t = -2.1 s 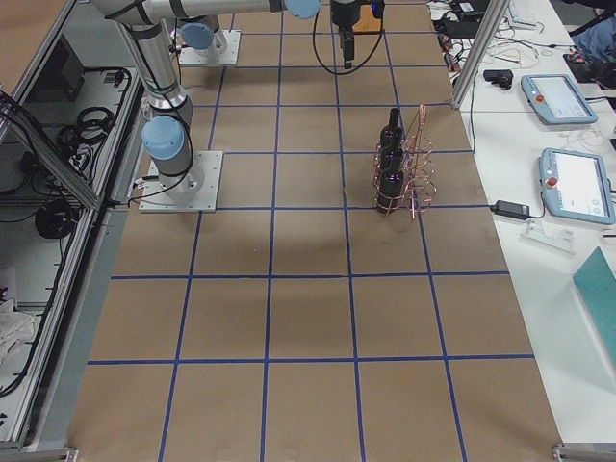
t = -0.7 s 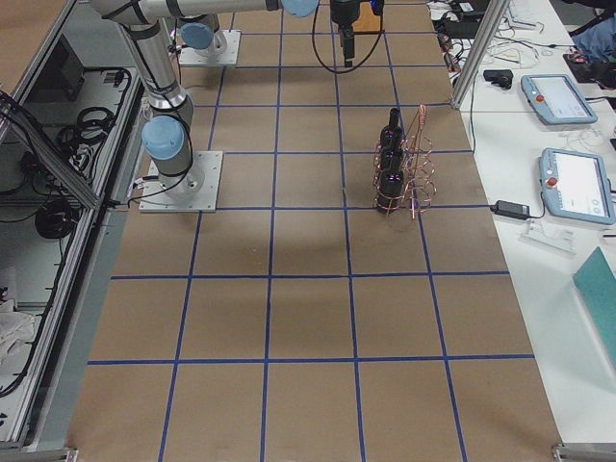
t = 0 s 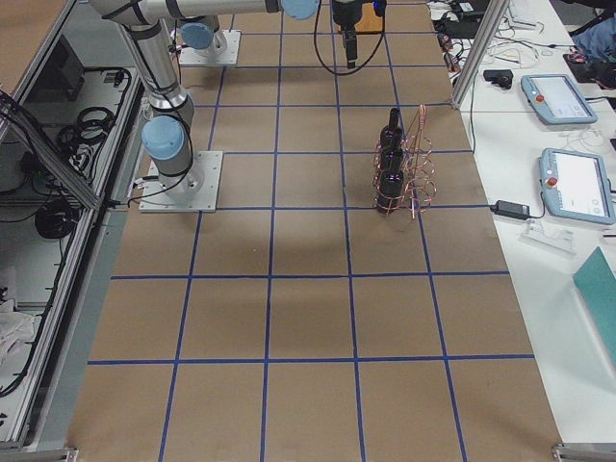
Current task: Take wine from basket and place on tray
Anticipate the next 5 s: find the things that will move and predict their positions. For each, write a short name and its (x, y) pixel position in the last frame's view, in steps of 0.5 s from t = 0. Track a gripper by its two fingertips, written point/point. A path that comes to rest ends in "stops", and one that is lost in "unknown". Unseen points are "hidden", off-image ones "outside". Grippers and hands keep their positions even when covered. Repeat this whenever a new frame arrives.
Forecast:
dark wine bottle: (391, 164) (391, 164) (391, 164) (391, 164) (391, 164) (391, 164) (391, 160) (392, 150) (380, 128) (367, 108) (354, 87)
robot's right gripper: (348, 48)/(352, 67) (364, 73)/(370, 94) (385, 103)/(393, 122) (393, 122)/(401, 139) (394, 128)/(401, 143) (395, 131)/(399, 142) (396, 134)/(399, 141) (397, 123)/(401, 130) (382, 94)/(385, 101) (362, 73)/(364, 81) (355, 49)/(355, 56)

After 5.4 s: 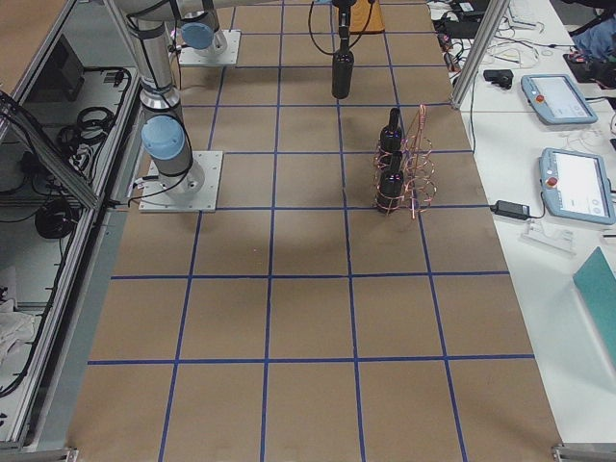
dark wine bottle: (343, 68) (327, 69) (320, 71) stops
robot's left gripper: outside outside outside outside outside outside outside/(323, 4) (322, 15)/(325, 28) (324, 26)/(327, 39) (321, 35)/(323, 49) (321, 34)/(322, 48)
robot's right gripper: (346, 37)/(345, 44) (330, 41)/(328, 47) (322, 44)/(321, 50) (321, 45)/(319, 51) (324, 25)/(320, 41) (344, 32)/(340, 50) (357, 59)/(356, 78) (356, 63)/(353, 82) (355, 54)/(352, 75) (352, 57)/(350, 78) (349, 60)/(347, 81)

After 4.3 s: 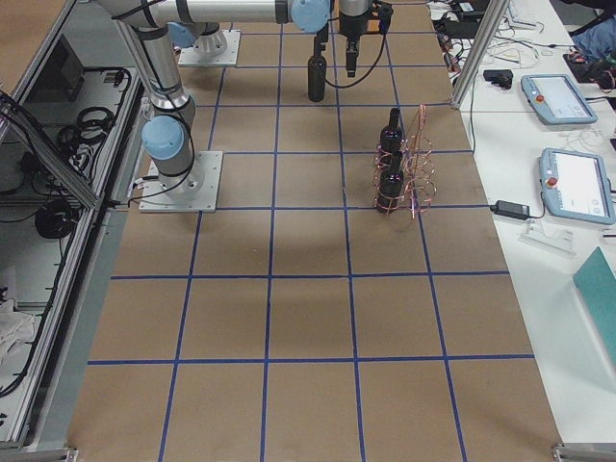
dark wine bottle: (317, 72) (317, 72) (317, 72) (317, 72) (317, 71) (322, 58) hidden hidden hidden hidden hidden
robot's left gripper: (322, 33)/(324, 47) (320, 34)/(322, 48) (319, 37)/(320, 51) (319, 41)/(319, 51) (319, 43)/(319, 49) (323, 32)/(323, 37) outside/(337, 2) outside outside outside outside
robot's right gripper: (354, 55)/(351, 76) (350, 60)/(348, 80) (348, 61)/(346, 81) (348, 62)/(346, 82) (347, 60)/(347, 80) (343, 62)/(345, 82) stops

